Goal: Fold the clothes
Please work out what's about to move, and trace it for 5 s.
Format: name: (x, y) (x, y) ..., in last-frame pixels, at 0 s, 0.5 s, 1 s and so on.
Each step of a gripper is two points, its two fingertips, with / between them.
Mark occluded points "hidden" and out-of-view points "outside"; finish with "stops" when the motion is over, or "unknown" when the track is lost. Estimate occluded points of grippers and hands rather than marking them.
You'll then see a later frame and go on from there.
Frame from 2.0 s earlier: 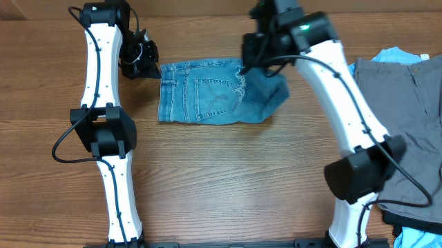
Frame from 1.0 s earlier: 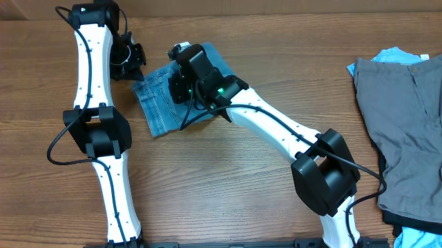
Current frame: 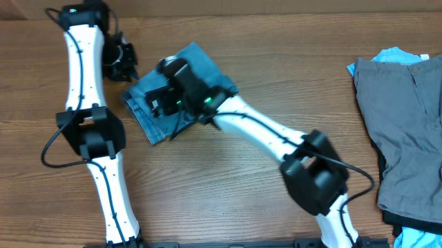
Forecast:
blue denim shorts: (178, 92) (178, 92) (178, 92) (178, 92) (178, 92) (176, 93) (176, 93) (176, 94) (174, 96) (170, 99) (170, 99)
robot's left gripper: (131, 80)/(137, 77) (134, 59)/(134, 59) (152, 69)/(154, 69) (191, 64)/(191, 64) (205, 89)/(205, 89) (196, 109)/(196, 109) (180, 88)/(180, 88) (182, 113)/(182, 113) (184, 127)/(184, 127) (143, 76)/(143, 76) (139, 105)/(139, 105)
robot's right gripper: (149, 100)/(178, 89) (256, 60)/(257, 60) (295, 60)/(325, 71) (299, 59)/(329, 70) stops

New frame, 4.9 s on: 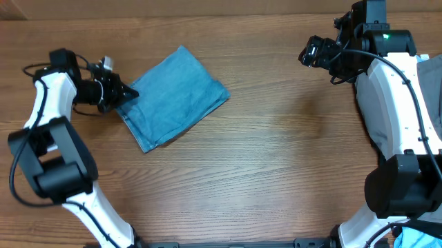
robot's left gripper: (138, 96)/(138, 96) (135, 92)/(135, 92) (168, 42)/(169, 42) (180, 50)/(180, 50) (192, 60)/(192, 60) (218, 54)/(218, 54) (225, 102)/(225, 102) (217, 82)/(218, 81) (142, 97)/(171, 80) (123, 128)/(150, 108) (129, 132)/(152, 112)

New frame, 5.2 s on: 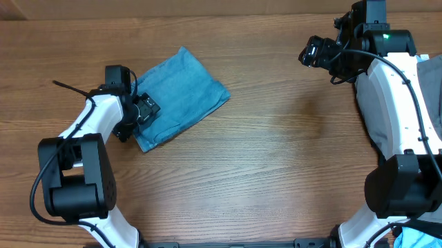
blue denim shorts: (170, 99) (170, 99) (172, 99) (173, 97) (175, 97) (168, 91) (131, 71) (88, 69) (62, 98) (78, 112) (81, 116)
robot's left gripper: (129, 133)/(152, 112) (128, 132)/(148, 109) (128, 128)/(145, 108) (137, 119)/(141, 114) (142, 115)/(143, 113) (135, 86)/(137, 85) (99, 63)/(100, 61) (40, 62)/(40, 60) (27, 103)/(27, 100) (46, 141)/(47, 135) (39, 132)/(45, 99)

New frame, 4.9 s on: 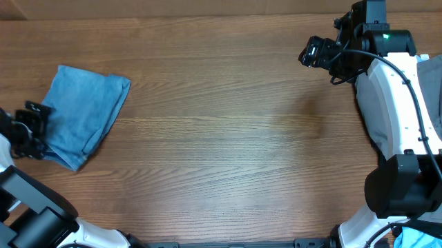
blue denim shorts: (82, 116) (77, 117) (77, 117) (77, 117) (72, 115) (65, 114) (64, 114) (58, 114) (52, 114) (48, 114) (48, 114)
robot's left gripper: (48, 141)/(53, 109) (35, 128)/(41, 96) (77, 95)/(77, 95) (121, 109)/(121, 109) (110, 107)/(110, 107) (93, 98)/(94, 98) (96, 90)/(96, 90) (108, 121)/(108, 121) (96, 120)/(96, 120) (92, 124)/(92, 124) (82, 92)/(82, 92)

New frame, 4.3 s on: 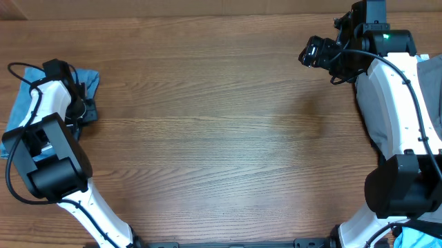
blue denim shorts: (48, 114) (48, 114) (48, 114) (48, 114) (48, 114) (50, 114) (67, 109) (75, 107) (75, 107) (73, 104) (70, 97)
robot's left gripper: (85, 125)/(85, 125) (91, 88)/(92, 87) (66, 90)/(66, 90) (63, 98)/(63, 98) (65, 100)/(66, 100) (81, 97)/(81, 97) (97, 88)/(100, 86) (60, 100)/(60, 100) (64, 144)/(64, 144) (77, 151)/(77, 151) (81, 135)/(81, 135)

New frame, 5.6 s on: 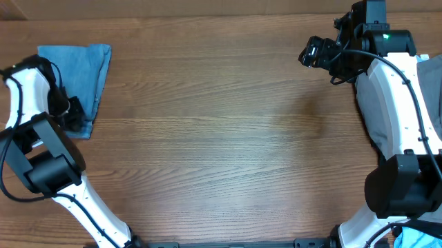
robot's left gripper: (77, 131)/(77, 131) (90, 89)/(98, 86) (107, 81)/(140, 72) stops
robot's right gripper: (299, 59)/(329, 71) (299, 59)/(329, 71) (299, 59)/(329, 71) (299, 59)/(329, 71) (299, 59)/(329, 71) (299, 59)/(329, 71) (299, 59)/(329, 71) (287, 55)/(319, 64) (297, 84)/(339, 74) (337, 191)/(377, 168) (316, 168)/(352, 151)

